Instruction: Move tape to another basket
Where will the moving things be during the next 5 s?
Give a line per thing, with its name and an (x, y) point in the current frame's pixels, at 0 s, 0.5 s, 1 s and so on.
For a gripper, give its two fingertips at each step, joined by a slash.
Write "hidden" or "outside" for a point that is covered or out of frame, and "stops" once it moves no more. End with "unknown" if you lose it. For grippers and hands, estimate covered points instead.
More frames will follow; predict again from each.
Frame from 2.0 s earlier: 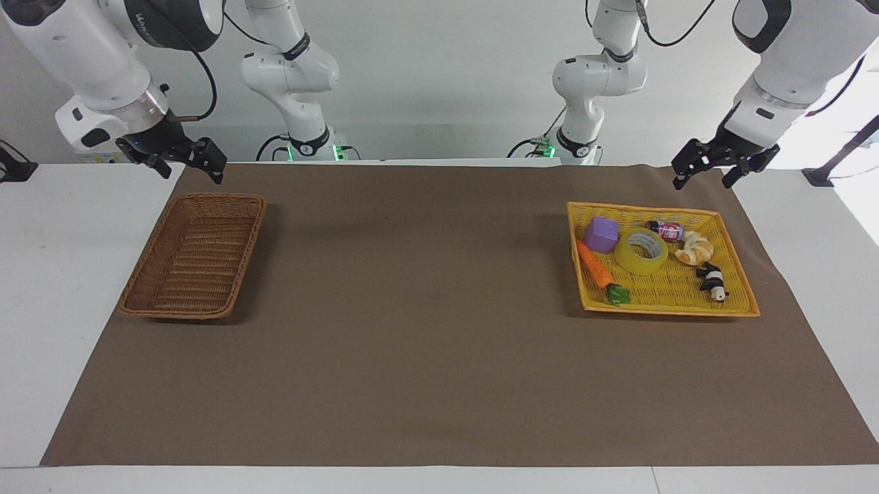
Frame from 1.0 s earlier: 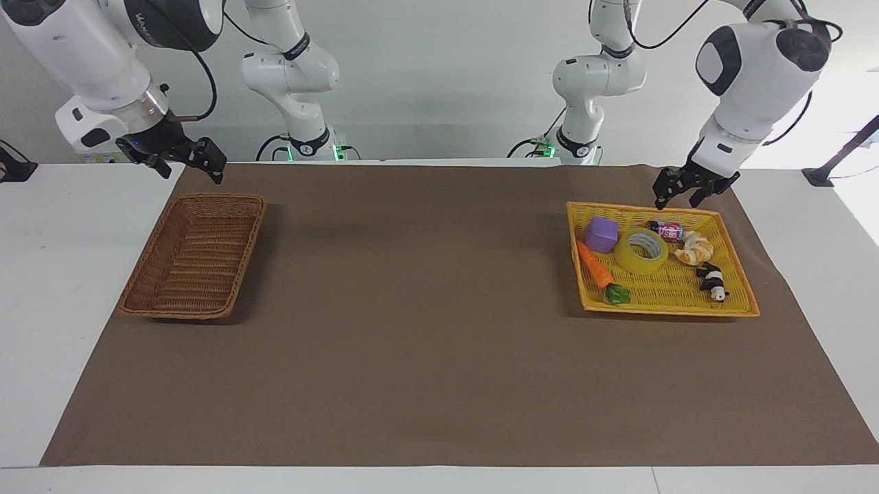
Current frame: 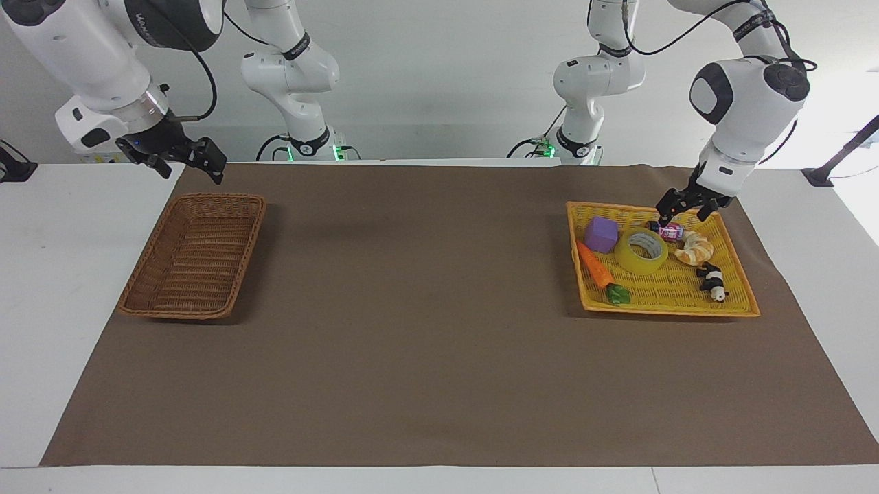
yellow tape roll: (641, 250) (641, 250) (641, 250) (641, 250) (641, 250) (640, 248) (614, 234) (529, 208) (500, 203) (488, 203) (488, 203)
robot's left gripper: (664, 224)/(700, 218) (659, 235)/(692, 228) (643, 242)/(674, 236) (641, 244)/(668, 239) (646, 249)/(662, 246) (648, 251)/(656, 250) (655, 235)/(663, 235) (543, 214)/(553, 214) (516, 209)/(525, 210) (502, 208)/(510, 208) (500, 208)/(508, 208)
robot's right gripper: (170, 175)/(218, 179) (170, 175)/(218, 179) (170, 175)/(218, 179) (170, 175)/(218, 179) (170, 175)/(218, 179) (170, 175)/(218, 179) (170, 175)/(218, 179) (170, 175)/(218, 179) (168, 174)/(217, 179) (228, 193)/(269, 179) (350, 214)/(375, 190)

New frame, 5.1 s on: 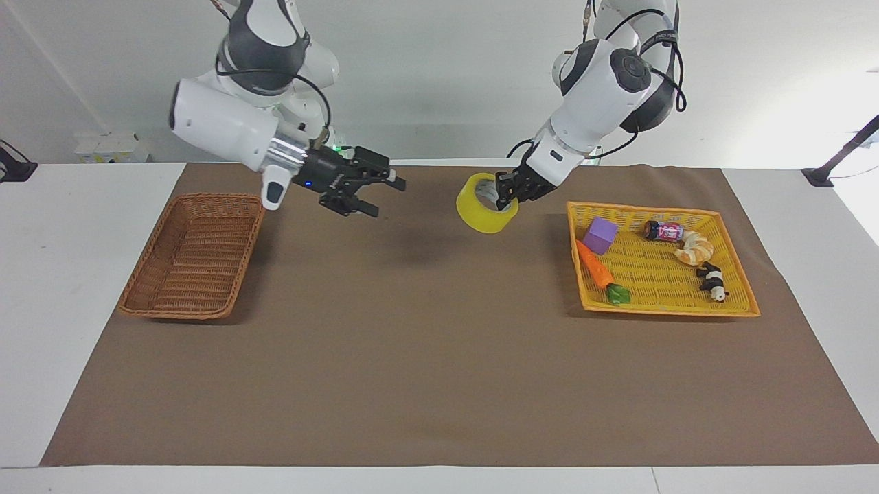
yellow tape roll: (488, 203) (488, 204) (488, 204) (489, 204) (489, 204) (489, 204) (484, 207) (467, 212) (298, 235) (210, 239) (206, 236)
robot's left gripper: (500, 208)/(508, 208) (500, 208)/(509, 209) (501, 209)/(510, 209) (501, 209)/(510, 209) (501, 209)/(510, 209) (501, 209)/(510, 209) (500, 204)/(522, 204) (612, 210)/(648, 204) (692, 211)/(731, 207) stops
robot's right gripper: (377, 212)/(402, 188) (429, 207)/(452, 184) (447, 208)/(471, 187) (454, 206)/(479, 185) (459, 206)/(482, 186) (467, 203)/(481, 191) (465, 205)/(480, 193) (424, 219)/(437, 206) (269, 231)/(278, 220) (191, 239)/(198, 228) (187, 236)/(194, 225)

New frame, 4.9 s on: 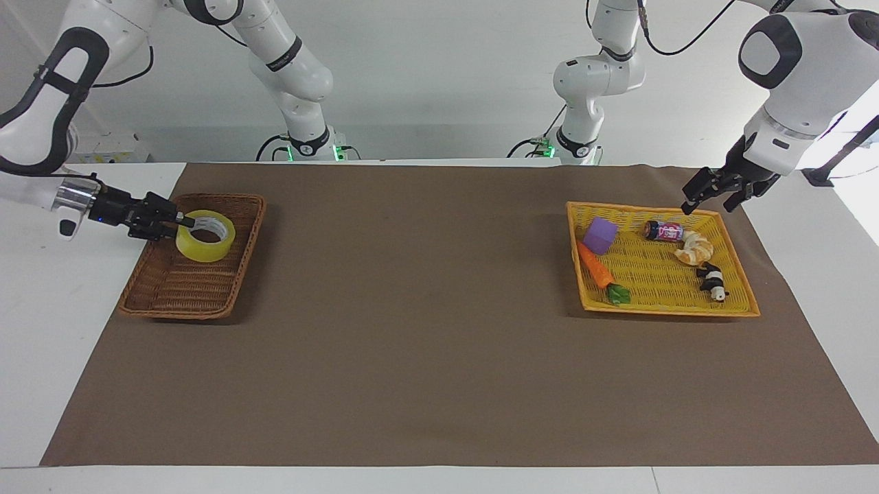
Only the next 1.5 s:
yellow tape roll: (206, 236) (208, 239) (199, 246) (196, 251)
robot's right gripper: (186, 236)/(194, 225) (190, 239)/(199, 228) (163, 249)/(186, 228) (149, 222)/(193, 210)

